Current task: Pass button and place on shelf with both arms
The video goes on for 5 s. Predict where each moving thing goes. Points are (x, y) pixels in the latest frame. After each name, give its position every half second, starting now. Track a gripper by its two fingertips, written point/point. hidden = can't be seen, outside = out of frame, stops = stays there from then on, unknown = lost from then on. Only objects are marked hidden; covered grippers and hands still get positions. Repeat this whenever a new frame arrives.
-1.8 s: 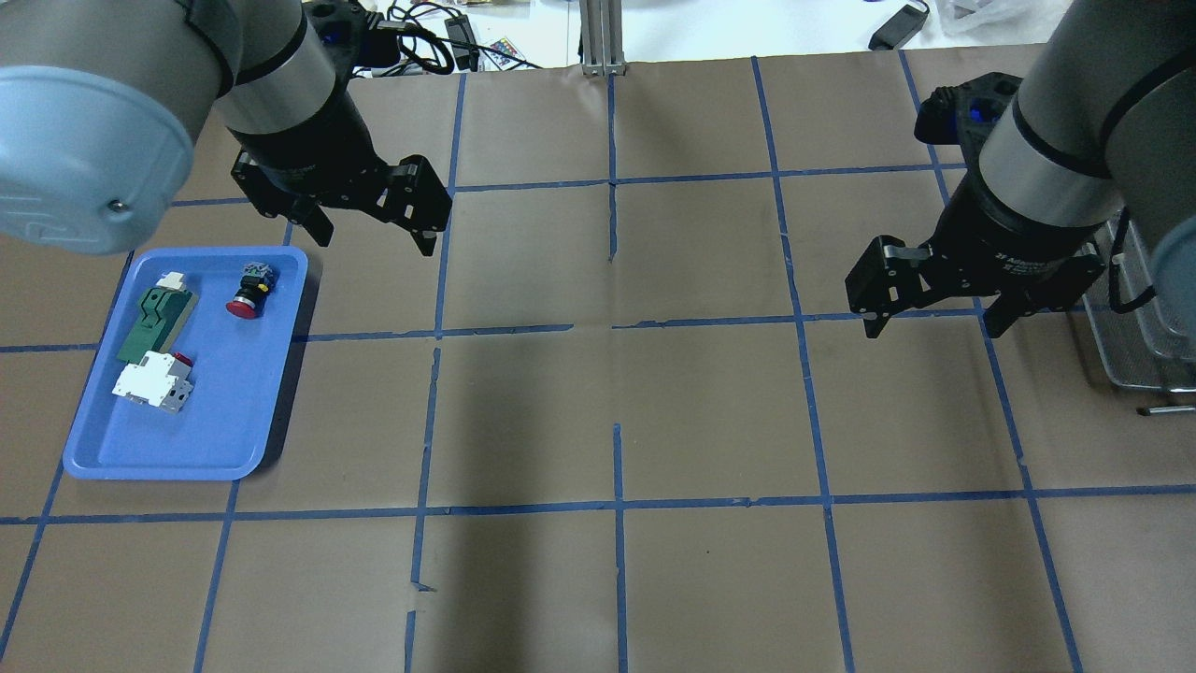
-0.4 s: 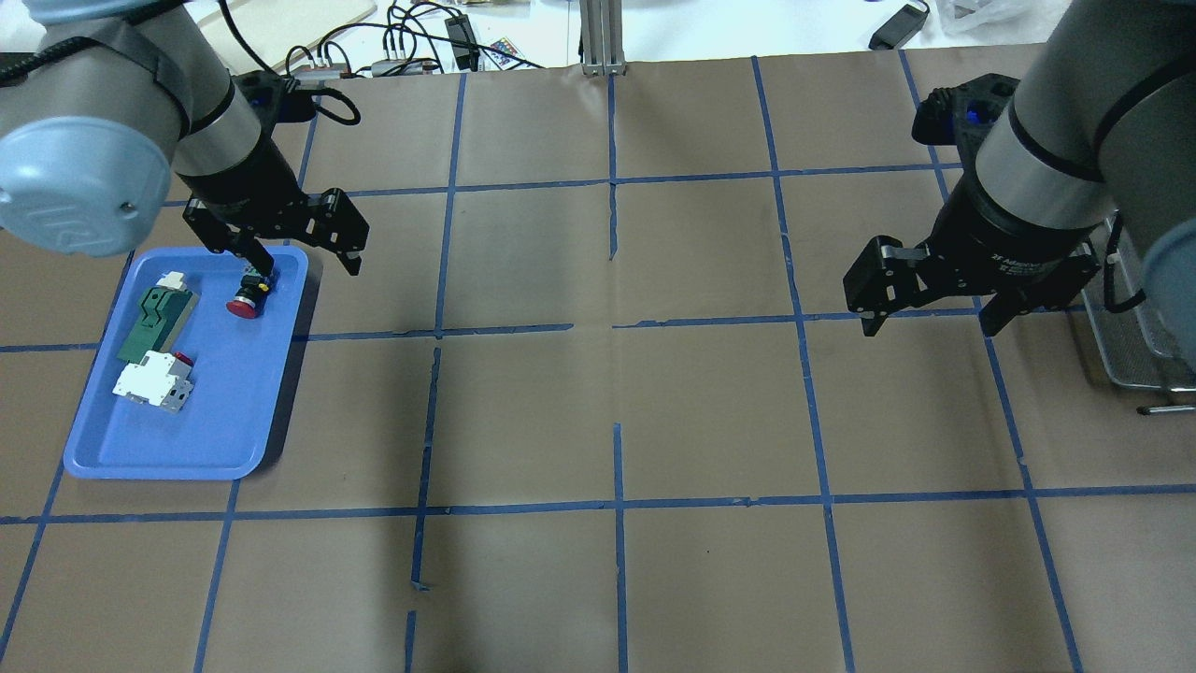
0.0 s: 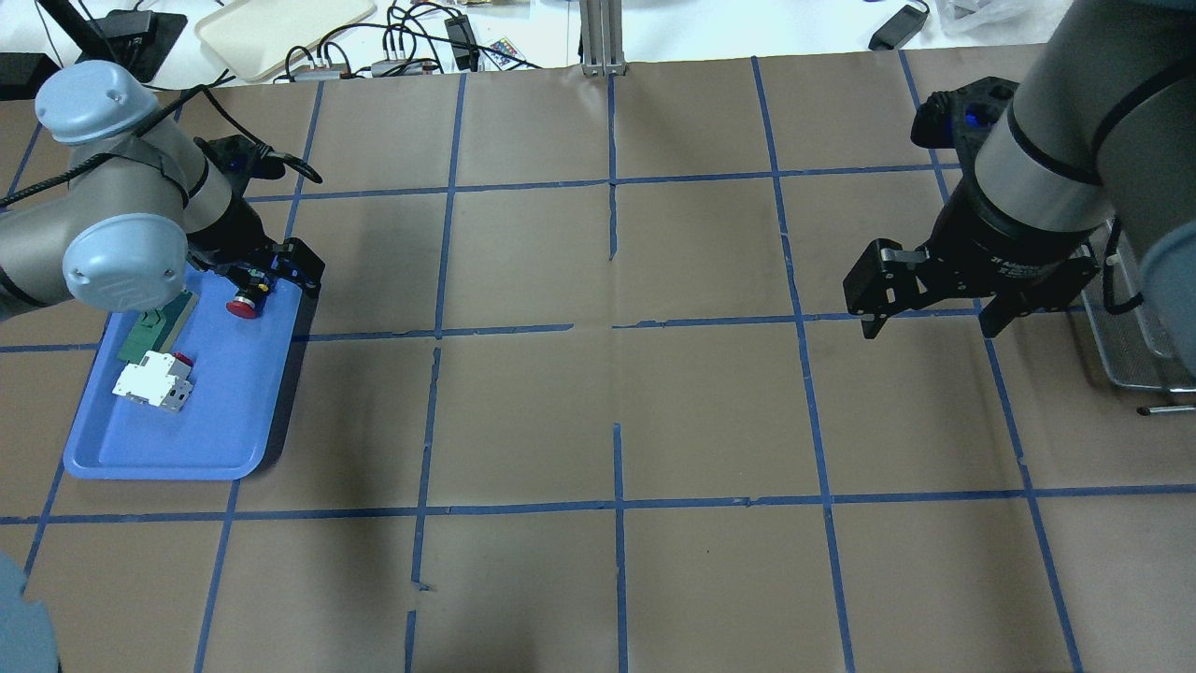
red-capped push button: (250, 290) (250, 290) (250, 290) (250, 290) (273, 274) (329, 233) (385, 193) (511, 192) (628, 212) (688, 209) (761, 205)
robot's left gripper: (247, 285)/(310, 293) (218, 292)/(275, 306) (215, 296)/(269, 312) (222, 301)/(271, 315) (235, 303)/(257, 311) (231, 259)/(253, 269) (350, 210)/(366, 229) (526, 210)/(534, 237) (601, 219)/(605, 247) (666, 216)/(673, 247) (743, 215)/(751, 248)
robot's right gripper: (873, 329)/(983, 329) (872, 330)/(982, 331) (872, 329)/(982, 329) (872, 328)/(981, 328) (873, 329)/(982, 329) (874, 328)/(983, 329) (883, 299)/(988, 323) (887, 238)/(967, 303) (894, 152)/(940, 245) (868, 140)/(895, 236) (844, 145)/(862, 235)

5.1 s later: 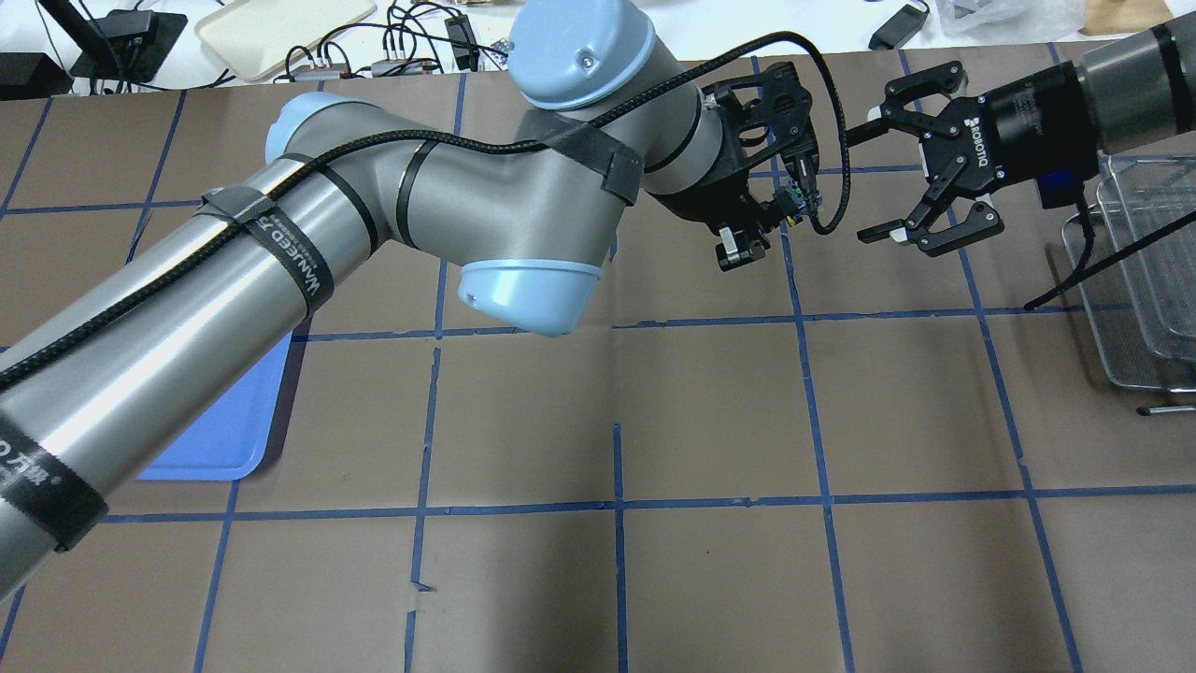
red-capped push button: (783, 204) (800, 199) (802, 198) (802, 198) (801, 193) (800, 194) (798, 194) (798, 191) stops
robot's left gripper: (750, 211)/(759, 245) (765, 205)/(775, 240) (766, 206)/(776, 242) (766, 207)/(776, 242) (767, 199)/(777, 236) (765, 201)/(776, 238) (763, 203)/(774, 239) (764, 200)/(774, 236) (765, 199)/(775, 235) (766, 197)/(776, 233) (760, 187)/(775, 239)
robot's right gripper: (844, 146)/(861, 235) (846, 129)/(859, 217) (843, 121)/(854, 209) (839, 126)/(848, 212) (823, 131)/(833, 216) (811, 135)/(822, 221) (809, 139)/(820, 226) (807, 144)/(819, 229) (799, 161)/(807, 218) (798, 161)/(803, 210) (799, 157)/(805, 205)

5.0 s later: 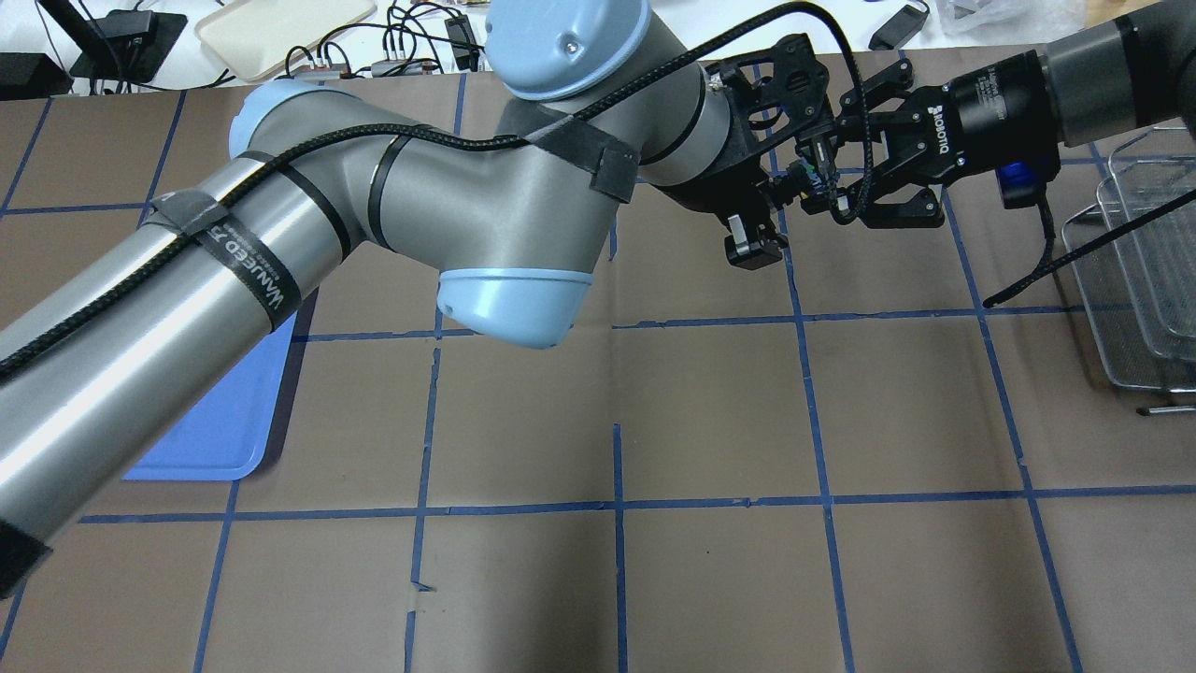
red-capped push button: (800, 183) (796, 182) (869, 189) (1020, 210) (1170, 232) (1194, 219) (1194, 217) hidden hidden hidden (1181, 237)
robot's left gripper: (760, 188)/(775, 239) (741, 171)/(765, 255) (623, 144)/(662, 214) (491, 159)/(541, 219) (376, 170)/(446, 215) (288, 205)/(376, 230) (268, 240)/(367, 245) (274, 246)/(373, 250) stops
robot's right gripper: (799, 157)/(805, 205) (802, 154)/(807, 198) (845, 166)/(861, 210) (975, 193)/(1013, 224) outside outside outside outside outside outside outside

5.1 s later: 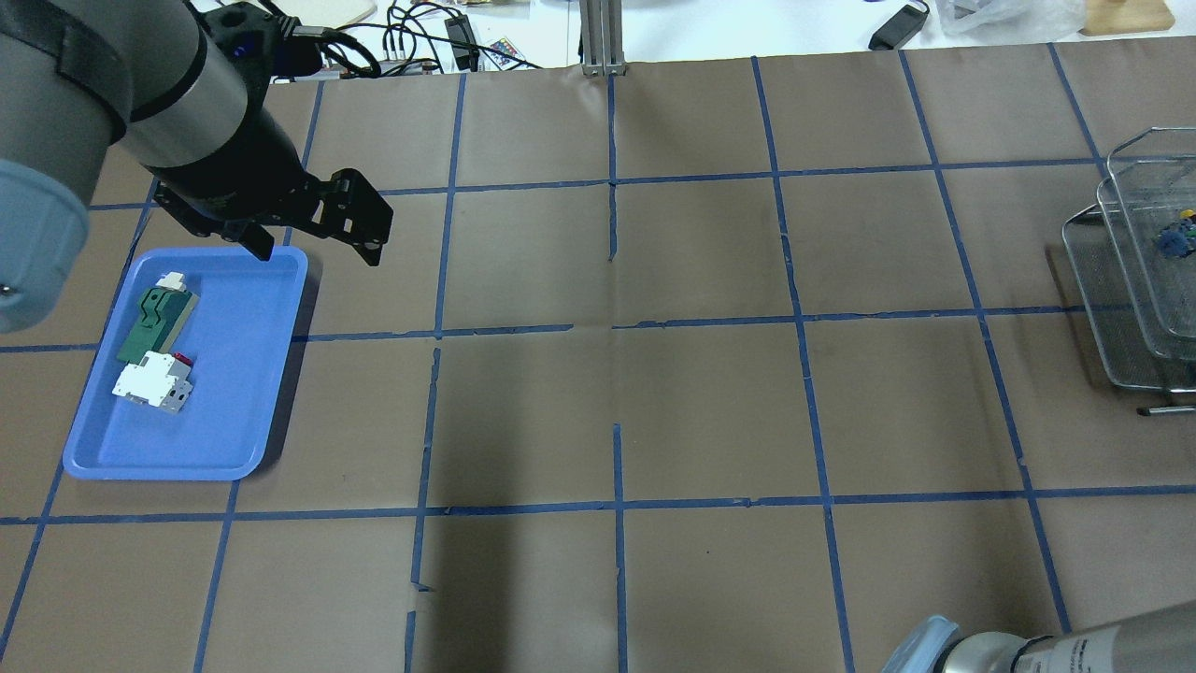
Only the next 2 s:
robot's right gripper: outside outside (1104, 197)/outside (880, 231)/(986, 229) (853, 281)/(960, 279)

